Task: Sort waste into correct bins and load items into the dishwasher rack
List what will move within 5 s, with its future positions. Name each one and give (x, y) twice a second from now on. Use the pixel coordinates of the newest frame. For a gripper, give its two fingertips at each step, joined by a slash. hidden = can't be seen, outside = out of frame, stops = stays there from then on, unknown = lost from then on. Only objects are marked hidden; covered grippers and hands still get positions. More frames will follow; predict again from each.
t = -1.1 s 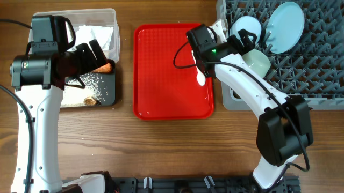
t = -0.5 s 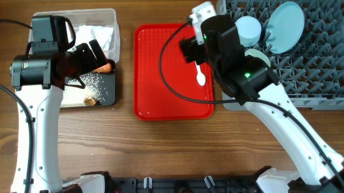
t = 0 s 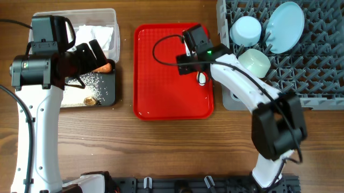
white plastic spoon: (198, 68) (198, 68) (198, 68) hidden hidden hidden hidden hidden hidden hidden (233, 66)
robot's right gripper: (181, 65)/(198, 60) (192, 79)/(207, 76) (197, 79)/(204, 78) (198, 82)/(205, 81) (205, 62)/(213, 61) (242, 57)/(251, 57) (238, 59)/(250, 58) (236, 62)/(252, 60) (220, 65)/(248, 56) (212, 55)/(240, 36) (220, 98)/(247, 84)

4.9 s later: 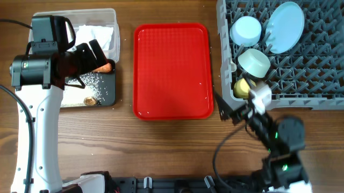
robot's left gripper: (74, 67)/(103, 54) (74, 67)/(103, 55) (74, 67)/(103, 54) (74, 67)/(103, 55) (76, 60)/(104, 47) (85, 84)/(110, 76) (86, 101)/(111, 96) (84, 101)/(110, 98) (90, 104)/(114, 101) stops
robot's right gripper: (216, 92)/(243, 75) (225, 105)/(252, 96) stops

